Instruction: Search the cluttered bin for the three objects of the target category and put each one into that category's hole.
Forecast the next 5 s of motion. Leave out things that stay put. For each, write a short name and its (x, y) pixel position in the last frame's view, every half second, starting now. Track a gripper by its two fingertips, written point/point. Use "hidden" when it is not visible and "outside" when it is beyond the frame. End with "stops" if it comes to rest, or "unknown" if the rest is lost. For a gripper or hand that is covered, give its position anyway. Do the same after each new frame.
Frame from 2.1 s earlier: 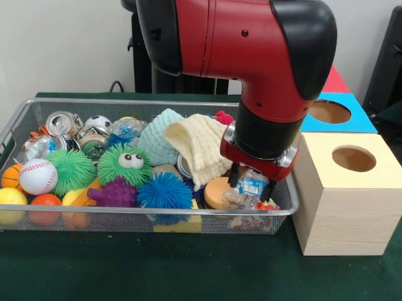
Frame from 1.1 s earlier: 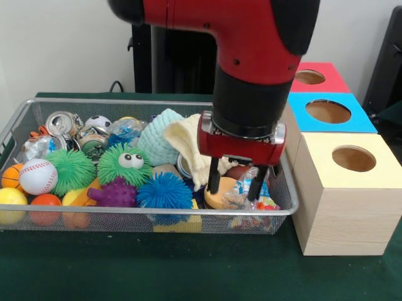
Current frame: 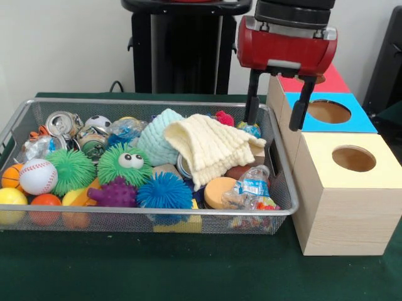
gripper: (283, 127)/(250, 123) (260, 134)/(230, 127) (258, 128)/(232, 117) (277, 120)/(252, 107) (265, 122)/(241, 108) (236, 138)/(214, 124) (242, 167)/(219, 154) (244, 169)/(221, 156) (248, 167)/(225, 155) (251, 167)/(228, 155) (253, 167)/(230, 155)

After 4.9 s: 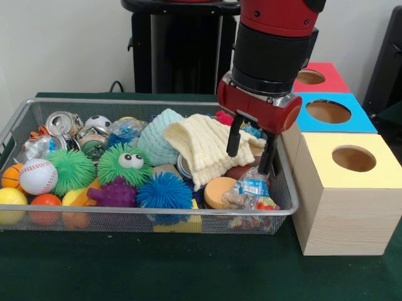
gripper: (253, 167)/(229, 155) (253, 168)/(230, 155) (253, 168)/(230, 155) (254, 168)/(230, 155) (255, 167)/(232, 155) (263, 167)/(239, 155) (263, 170)/(240, 158) (262, 176)/(240, 164) (263, 181)/(241, 168) (265, 187)/(244, 175) (271, 194)/(249, 183)

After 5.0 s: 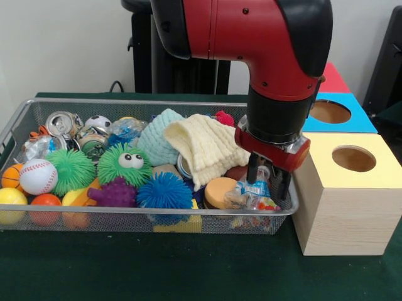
gripper: (271, 194)/(249, 183) (276, 193)/(253, 182) (269, 177)/(247, 166) (255, 175)/(233, 163) (254, 175)/(232, 164) (257, 178)/(236, 166) (262, 180)/(241, 169) (266, 182)/(245, 171) (270, 187)/(249, 177) (259, 199)/(237, 189) (248, 204)/(227, 193)

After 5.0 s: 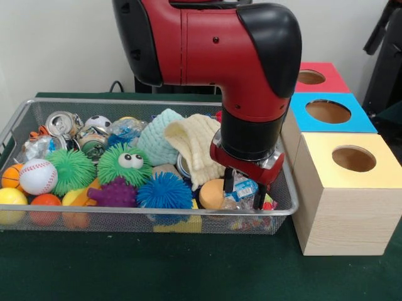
crushed clear plastic bottle with blue label: (242, 194) (243, 193) (244, 194) (244, 194) (246, 194) (249, 197) (249, 198) (249, 198) (261, 184) (282, 151) (295, 127)
gripper: (248, 204)/(227, 193) (249, 204)/(226, 193) (251, 205)/(229, 196) (252, 204)/(229, 196) (254, 203)/(230, 197) (251, 202)/(239, 199) (248, 201)/(243, 200) (249, 201)/(243, 200) (256, 191)/(251, 190) (284, 149)/(277, 148) (302, 122)/(294, 121)

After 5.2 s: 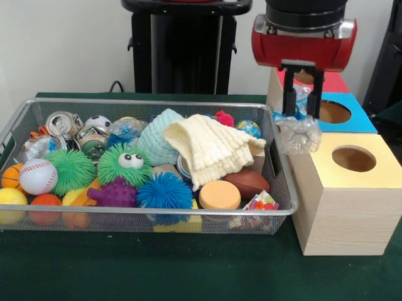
crushed clear plastic bottle with blue label: (298, 122) (281, 92) (286, 64) (315, 49) (315, 57) (308, 65) (308, 62) (310, 52) (322, 24) (313, 29) (314, 43)
gripper: (297, 117)/(289, 116) (279, 83)/(272, 82) (286, 59)/(279, 58) (318, 39)/(310, 39) (317, 50)/(310, 49) (308, 61)/(301, 61) (309, 56)/(301, 56) (312, 45)/(305, 44) (324, 19)/(318, 18) (315, 23)/(309, 23) (313, 38)/(308, 37)

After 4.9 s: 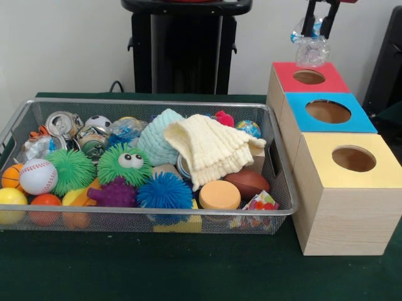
crushed clear plastic bottle with blue label: (310, 43) (327, 46) (330, 48) (313, 67) (308, 74) (312, 74) (320, 73) (326, 73) (324, 86) (325, 103) (335, 107)
gripper: (311, 37)/(306, 36) (329, 40)/(323, 40) (329, 44)/(324, 43) (311, 65)/(306, 65) (309, 70)/(304, 69) (312, 67)/(307, 67) (324, 63)/(322, 63) (328, 62)/(326, 62) (325, 77)/(322, 77) (325, 97)/(323, 97) (334, 96)/(332, 96)

